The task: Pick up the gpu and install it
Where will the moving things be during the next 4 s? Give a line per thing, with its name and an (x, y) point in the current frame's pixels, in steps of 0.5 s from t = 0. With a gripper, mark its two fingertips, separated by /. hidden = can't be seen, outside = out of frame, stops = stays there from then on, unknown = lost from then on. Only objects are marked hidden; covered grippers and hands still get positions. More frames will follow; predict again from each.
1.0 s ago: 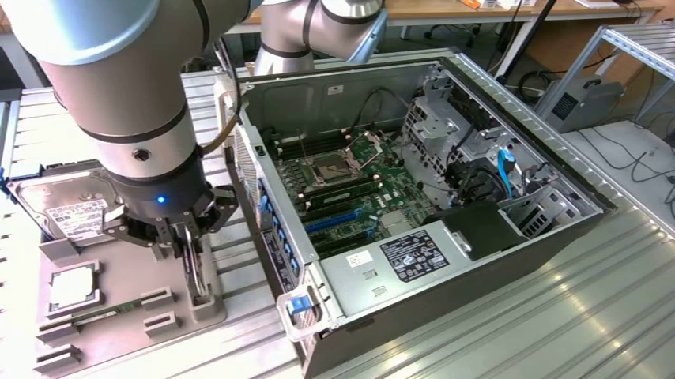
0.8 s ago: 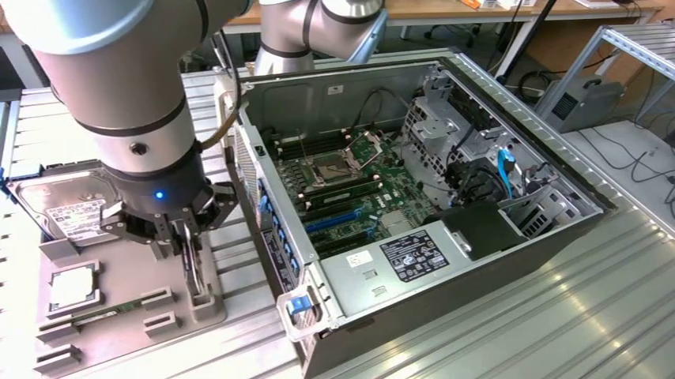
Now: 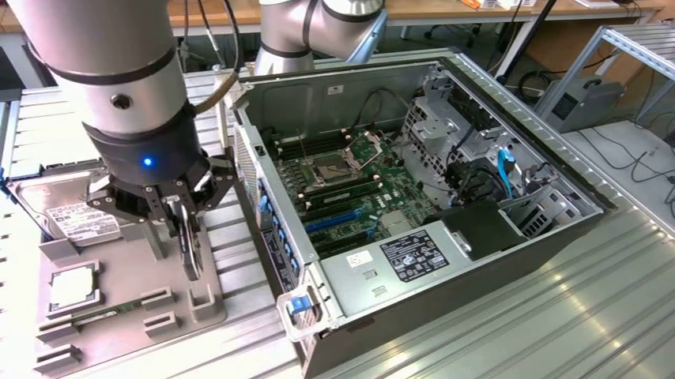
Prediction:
graphics card: (187, 240) (182, 226) (178, 212) (171, 187) (166, 167) (161, 152) (164, 150) (167, 148) (169, 147)
black two-finger gripper: (173, 236)/(196, 231) (168, 222)/(192, 216) (162, 207)/(189, 202) (153, 182)/(182, 177) (145, 162)/(177, 156) (139, 145)/(172, 140) (142, 144)/(175, 138) (145, 142)/(177, 137) (147, 140)/(180, 135)

